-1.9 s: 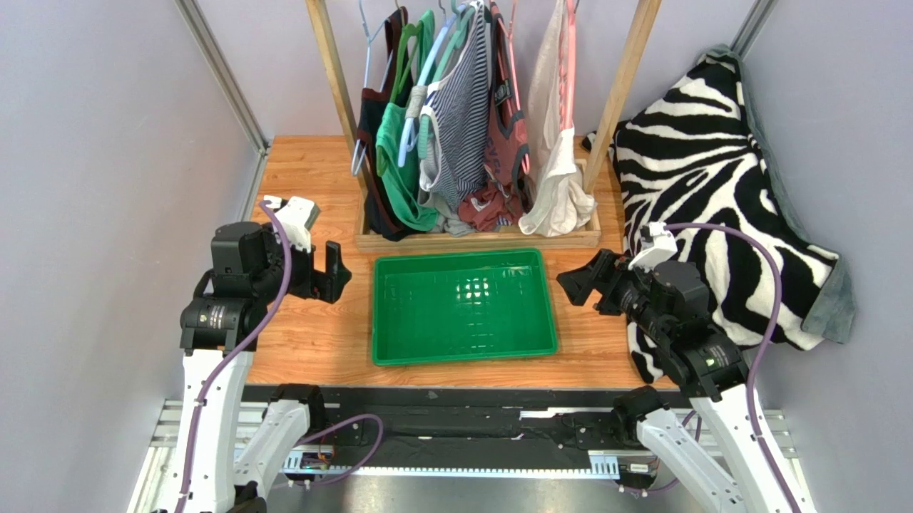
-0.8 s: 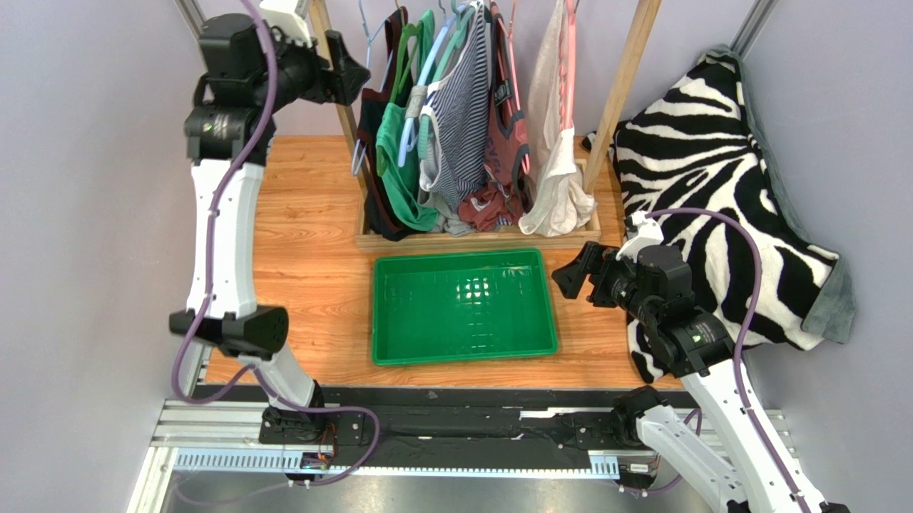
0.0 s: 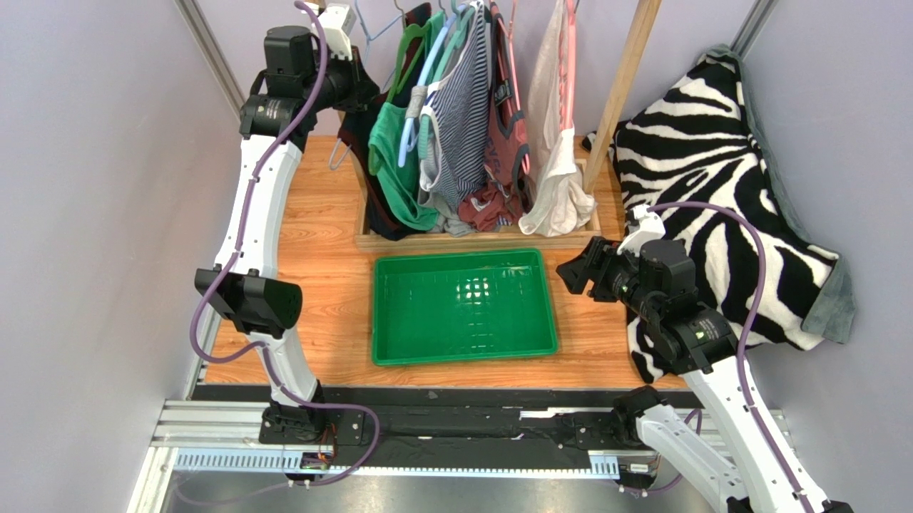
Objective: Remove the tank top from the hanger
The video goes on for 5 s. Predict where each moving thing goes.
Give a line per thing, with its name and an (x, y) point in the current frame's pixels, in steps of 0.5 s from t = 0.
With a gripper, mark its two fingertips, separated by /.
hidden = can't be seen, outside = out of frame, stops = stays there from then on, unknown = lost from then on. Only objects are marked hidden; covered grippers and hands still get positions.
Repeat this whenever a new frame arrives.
navy tank top with maroon trim: (381, 134) (374, 131) (358, 145) (318, 150) (368, 197) (423, 222) (457, 182) (439, 171) (429, 218) (433, 267) (435, 286)
light blue wire hanger: (368, 68) (355, 68) (327, 96) (231, 86) (233, 124) (267, 118) (318, 39) (321, 68) (334, 120) (332, 181) (383, 188)
robot's left gripper: (376, 88)/(378, 89) (362, 78)/(364, 79) (328, 113)/(330, 113) (242, 121)/(245, 122) (220, 163)/(223, 165) (274, 150)/(277, 153) (305, 46)/(308, 48) (291, 61)/(294, 64) (325, 163)/(327, 165) (314, 192)/(316, 194) (370, 202)/(371, 204)
robot's right gripper: (557, 267)/(581, 272) (559, 269)/(576, 272) (560, 274)/(577, 277) (557, 276)/(572, 278) (560, 280)/(574, 282) (561, 279)/(574, 281) (562, 274)/(575, 276) (560, 270)/(572, 271) (555, 264)/(567, 266) (553, 263)/(567, 265) (535, 244)/(559, 241)

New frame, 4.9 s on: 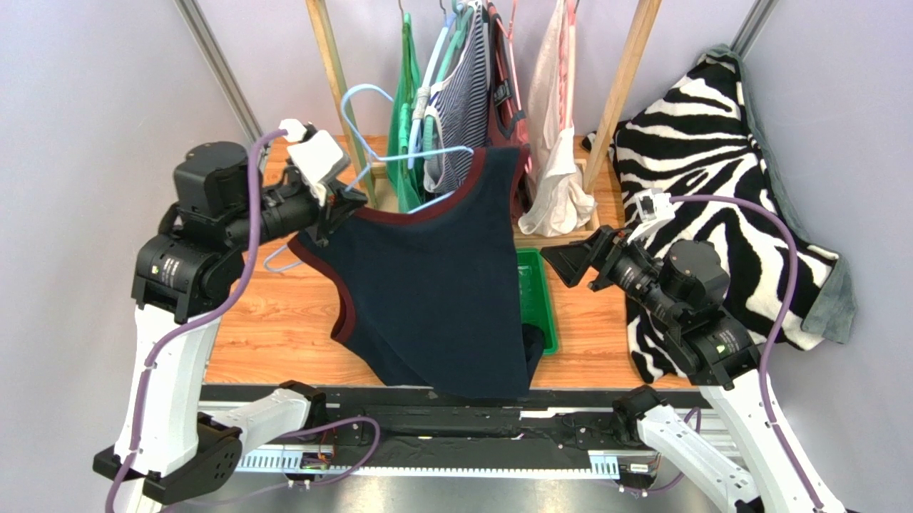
navy tank top with maroon trim: (435, 285) (431, 300) (431, 301) (454, 295) (456, 286) (441, 297) (439, 321) (443, 329) (444, 326) (446, 317) (449, 313)
light blue wire hanger: (382, 185) (388, 216) (388, 219) (386, 217) (393, 197) (433, 168) (443, 219) (449, 250) (463, 249) (483, 236) (492, 229)
robot's left gripper: (365, 196)/(367, 198) (366, 225)/(367, 227) (365, 228)/(366, 229) (360, 228)/(361, 230) (361, 209)/(362, 211) (398, 174)/(399, 176) (422, 218)/(423, 221) (418, 250)/(418, 252) (417, 251)/(418, 255) (373, 177)/(388, 203) (399, 221)/(413, 243)
robot's right gripper: (541, 248)/(564, 246) (469, 237)/(495, 229) (484, 226)/(484, 226) (546, 198)/(546, 198) (575, 187)/(575, 187) (508, 243)/(540, 234) (546, 239)/(581, 207) (489, 265)/(507, 226) (488, 257)/(488, 257) (523, 239)/(523, 239) (525, 235)/(525, 235)

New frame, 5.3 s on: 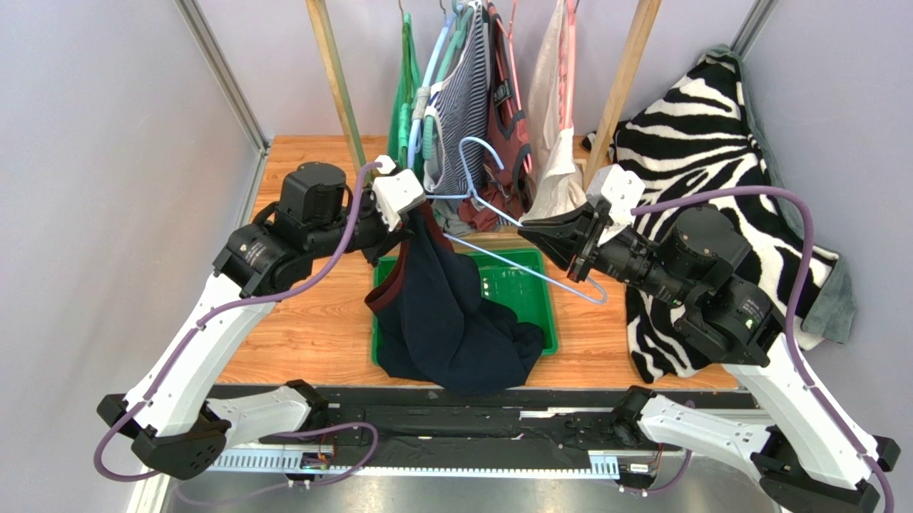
navy tank top with maroon trim: (449, 313) (445, 310) (439, 292) (440, 280) (444, 299) stops
light blue wire hanger: (491, 228) (510, 233) (566, 246) (603, 239) (572, 225) (517, 258) (477, 300) (469, 299) (459, 289) (334, 171) (307, 124)
robot's left gripper: (413, 231)/(415, 233) (392, 222)/(392, 222) (385, 190)/(385, 190) (417, 128)/(417, 128) (409, 182)/(432, 232) (319, 226)/(343, 296) (384, 275)/(383, 336) (396, 300)/(391, 343) (386, 293)/(386, 293) (257, 250)/(257, 250) (268, 193)/(268, 193)
robot's right gripper: (520, 229)/(520, 229) (534, 235)/(534, 235) (584, 257)/(584, 257) (645, 256)/(645, 256) (611, 239)/(611, 239) (532, 277)/(532, 277) (518, 296)/(518, 296) (511, 292)/(511, 292) (509, 285)/(509, 283) (524, 233)/(553, 196) (534, 232)/(565, 199)

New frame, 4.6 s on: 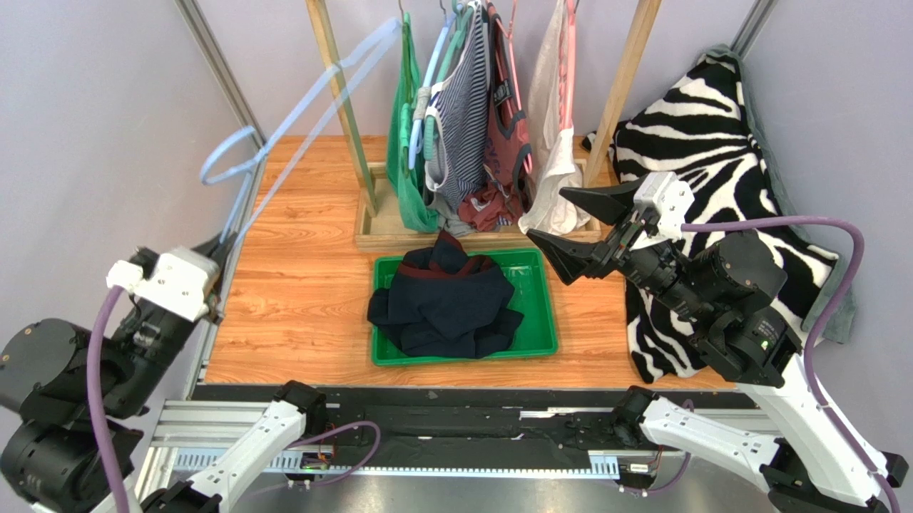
light blue wire hanger: (292, 131) (314, 121) (331, 107) (342, 78) (354, 64) (357, 69) stops
robot's left gripper: (235, 227)/(235, 227) (282, 193)/(282, 193) (310, 183)/(310, 183) (320, 125)/(320, 125) (341, 110)/(341, 110) (344, 122)/(346, 122) (283, 121)/(337, 132) (331, 51)/(388, 69) (374, 73)/(423, 86) (383, 111)/(417, 122) (395, 113)/(395, 113)
robot's right gripper: (527, 230)/(557, 194) (535, 231)/(566, 199) (534, 236)/(564, 206) (534, 238)/(562, 209) (534, 247)/(560, 219) (529, 250)/(555, 222) (526, 253)/(553, 224) (531, 251)/(557, 228) (522, 256)/(547, 238) (528, 257)/(554, 240) (531, 254)/(555, 239)

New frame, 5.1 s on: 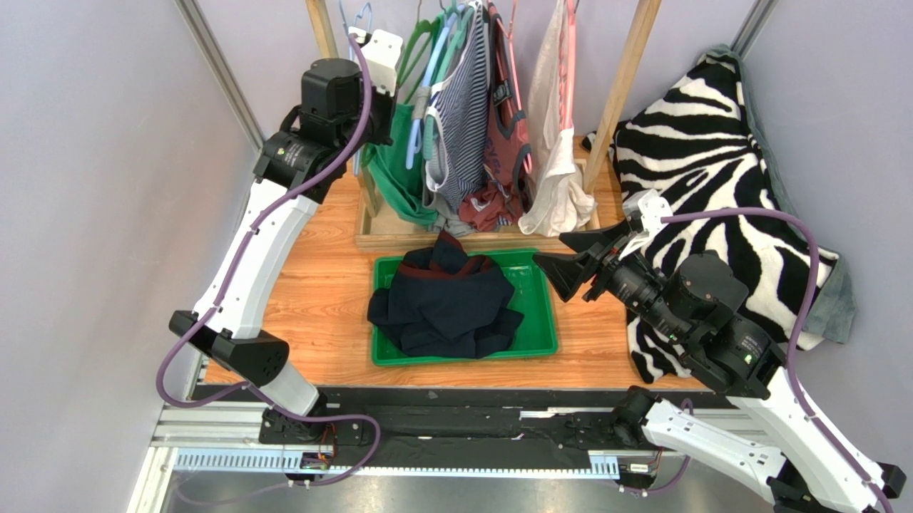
green tank top: (404, 137) (395, 130) (381, 145) (374, 162) (429, 202) (456, 174) (467, 177) (466, 241) (466, 270) (461, 280) (462, 280)
green plastic hanger: (399, 80) (380, 71) (352, 78) (298, 82) (341, 70) (376, 42) (416, 49) (453, 135) (461, 182) (461, 198) (461, 199)
robot's left gripper: (390, 109)/(391, 109) (365, 101)/(366, 101) (315, 143)/(316, 144) (248, 168)/(249, 169) (273, 152)/(274, 154) (351, 79)/(352, 81) (333, 116)/(334, 117) (372, 193)/(372, 194) (374, 223)/(374, 224) (374, 233)/(375, 235) (373, 231)/(374, 232)
robot's right gripper: (532, 254)/(556, 239) (534, 252)/(557, 238) (535, 256)/(557, 242) (536, 265)/(557, 249) (485, 304)/(498, 275) (476, 262)/(476, 262) (519, 252)/(538, 239) (577, 235)/(613, 215) (514, 209)/(552, 185) (523, 186)/(523, 186) (568, 198)/(591, 186)

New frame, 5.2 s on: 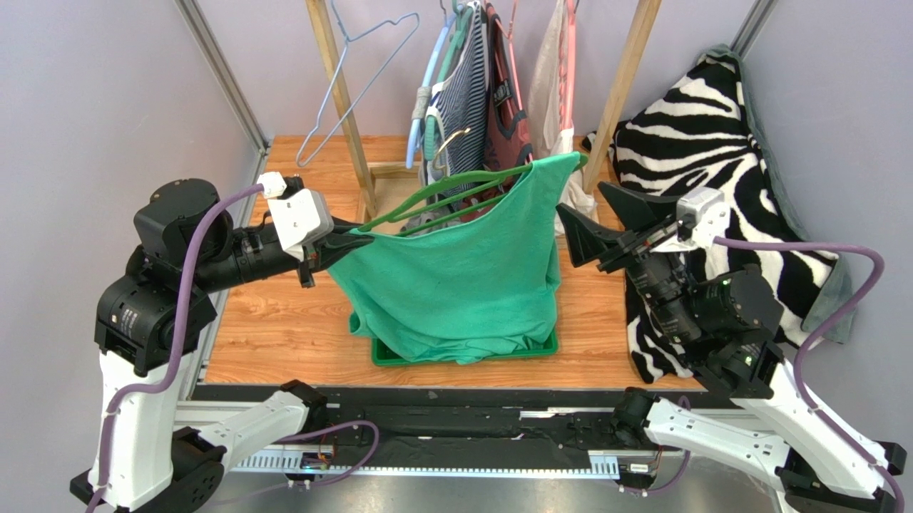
green tank top: (462, 279) (462, 279) (461, 278) (463, 275) (462, 276) (450, 288) (447, 306) (447, 312) (450, 310) (462, 294) (461, 296)
green plastic hanger: (461, 198) (461, 197) (459, 198) (458, 202) (460, 194) (469, 185) (490, 220) (498, 246) (507, 258) (541, 238) (545, 251)
robot's left gripper: (374, 232)/(375, 233) (374, 233)/(374, 234) (373, 236)/(373, 237) (366, 238)/(367, 239) (361, 246)/(361, 247) (381, 207)/(381, 209) (411, 239)/(411, 240) (412, 262)/(412, 263) (409, 222)/(415, 276) (376, 212)/(399, 265) (418, 218)/(438, 261)
robot's right gripper: (556, 205)/(592, 187) (524, 192)/(553, 177) (526, 180)/(526, 180) (603, 162)/(603, 162) (591, 181)/(591, 181) (555, 232)/(575, 223) (572, 235)/(595, 195) (521, 250)/(526, 223) (520, 249)/(520, 248) (557, 236)/(557, 236) (555, 246)/(555, 246)

